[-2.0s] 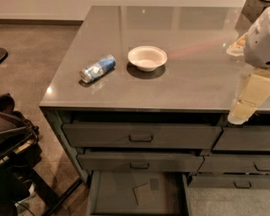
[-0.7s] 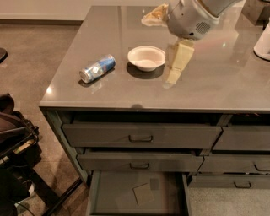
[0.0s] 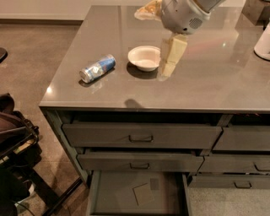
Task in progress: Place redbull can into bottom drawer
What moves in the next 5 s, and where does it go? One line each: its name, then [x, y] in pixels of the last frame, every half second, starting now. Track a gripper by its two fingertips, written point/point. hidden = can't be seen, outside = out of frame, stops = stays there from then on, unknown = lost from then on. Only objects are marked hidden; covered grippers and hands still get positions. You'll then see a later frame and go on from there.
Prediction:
robot gripper: [135, 16]/[162, 79] [121, 12]/[149, 67] [116, 11]/[143, 63] [107, 9]/[136, 59] [101, 11]/[128, 59] [96, 15]/[120, 60] [88, 19]/[111, 62] [84, 23]/[107, 65] [83, 29]/[104, 69] [81, 35]/[102, 72] [80, 36]/[103, 74]

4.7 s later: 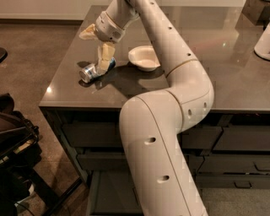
blue and silver Red Bull can: [97, 68] [97, 68] [97, 68] [97, 68] [97, 68] [96, 67] [93, 66] [93, 66] [92, 65] [91, 64] [94, 63]
robot gripper: [80, 36]/[101, 73] [80, 37]/[103, 74] [80, 39]/[105, 76] [79, 42]/[104, 78] [79, 47]/[102, 80] [81, 54]/[97, 78] [83, 58]/[93, 74] [84, 59]/[92, 74] [83, 59]/[91, 74] [81, 57]/[90, 74] [84, 54]/[91, 73]

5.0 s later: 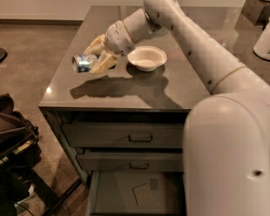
blue and silver Red Bull can: [94, 63] [95, 66] [95, 72] [95, 78] [96, 85] [84, 102] [89, 118] [99, 128] [112, 146] [124, 158] [124, 158]
robot gripper: [84, 54]/[91, 73] [86, 55]/[89, 75] [86, 60]/[88, 81] [87, 67]/[88, 88] [89, 71]/[86, 94] [80, 88]/[72, 114] [86, 104]/[75, 128] [96, 115]/[85, 138] [111, 134]/[99, 154] [126, 145]/[113, 165] [125, 146]/[112, 165]

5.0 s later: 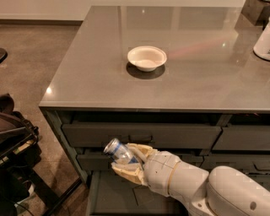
blue and silver Red Bull can: [124, 158] [132, 160] [140, 163] [145, 165] [146, 169] [148, 176] [149, 182] [150, 185] [150, 187] [150, 189] [150, 192]
robot gripper: [125, 146]/[112, 165] [132, 149]/[121, 167] [140, 152]/[130, 169] [145, 155]/[137, 172] [146, 159]/[138, 175] [149, 165]/[140, 181] [151, 172]/[142, 186] [151, 175]/[143, 189] [151, 177]/[143, 189] [151, 180]/[143, 190] [150, 183]/[143, 192]

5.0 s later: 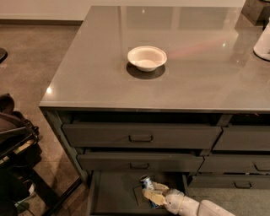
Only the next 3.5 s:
blue and silver Red Bull can: [150, 192] [149, 192] [147, 194] [145, 195] [143, 196] [143, 195] [143, 195] [132, 199]
robot gripper: [150, 183]/[143, 192] [149, 183]/[142, 192] [148, 186]/[140, 194] [146, 188]/[138, 194] [145, 189]/[137, 194] [144, 189]/[136, 193] [145, 188]/[136, 193] [150, 188]/[136, 196]

